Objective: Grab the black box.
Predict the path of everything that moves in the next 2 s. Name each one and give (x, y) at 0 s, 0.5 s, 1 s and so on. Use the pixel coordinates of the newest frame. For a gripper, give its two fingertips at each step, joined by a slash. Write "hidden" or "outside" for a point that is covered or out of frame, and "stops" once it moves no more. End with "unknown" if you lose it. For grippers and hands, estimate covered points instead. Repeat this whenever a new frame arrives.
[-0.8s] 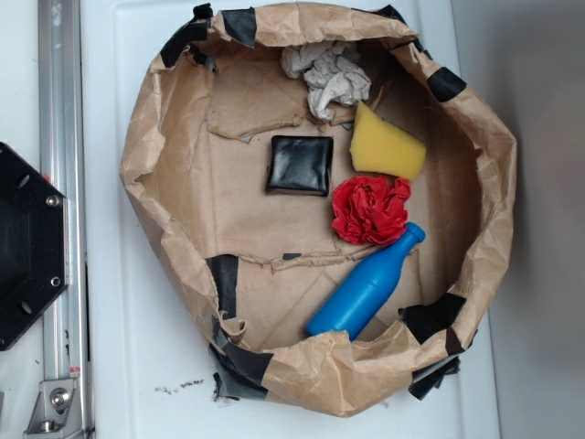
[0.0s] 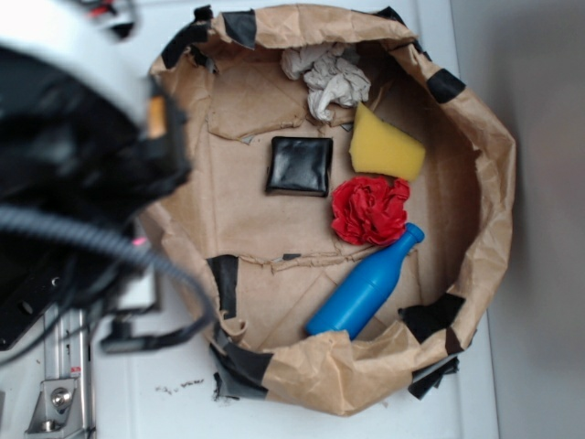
red crumpled paper: (370, 210) (370, 210) (370, 210) (388, 213) (388, 209)
black robot gripper: (82, 174)/(165, 169) (223, 139)/(302, 143) (294, 151)/(364, 174) (315, 164)/(385, 158) (291, 151)/(367, 146)

